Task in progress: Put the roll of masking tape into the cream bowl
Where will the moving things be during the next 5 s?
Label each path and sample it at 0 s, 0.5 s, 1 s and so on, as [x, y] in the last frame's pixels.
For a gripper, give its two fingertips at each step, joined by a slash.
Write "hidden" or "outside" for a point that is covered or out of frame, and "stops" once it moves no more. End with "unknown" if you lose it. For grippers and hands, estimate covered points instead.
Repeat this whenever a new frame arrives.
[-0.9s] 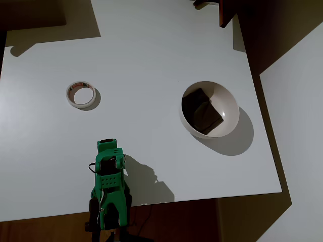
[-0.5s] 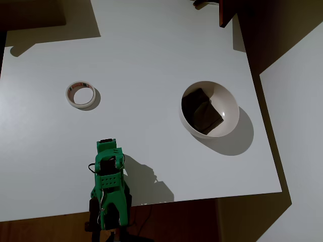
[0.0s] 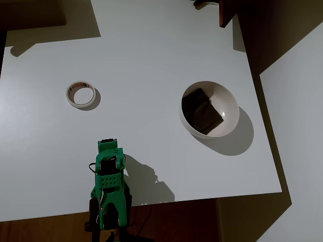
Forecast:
roll of masking tape: [81, 94] [81, 94] [81, 94] [81, 94] [81, 94] [81, 94] [81, 94] [81, 89] [87, 79] [112, 73] [177, 83]
gripper: [110, 145]/[110, 145] [110, 143]/[110, 143] [102, 123]/[102, 122] [89, 99]/[89, 98] [90, 102]/[89, 91] [86, 105]/[85, 94] [87, 108]/[87, 100] [86, 107]/[86, 105] [85, 91]/[85, 89] [109, 90]/[109, 87] [169, 97]/[171, 95]

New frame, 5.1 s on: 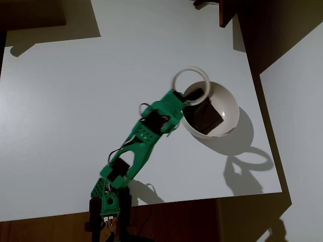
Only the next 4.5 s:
roll of masking tape: [191, 86] [219, 100] [211, 111] [209, 113] stops
gripper: [181, 98]/[183, 96] [208, 108]/[210, 107] [206, 115]/[213, 112] [204, 106]/[204, 106] [156, 83]/[156, 83] [105, 98]/[105, 98] [105, 119]/[105, 119] [106, 135]/[106, 135] [107, 144]/[107, 144] [108, 144]/[108, 142]

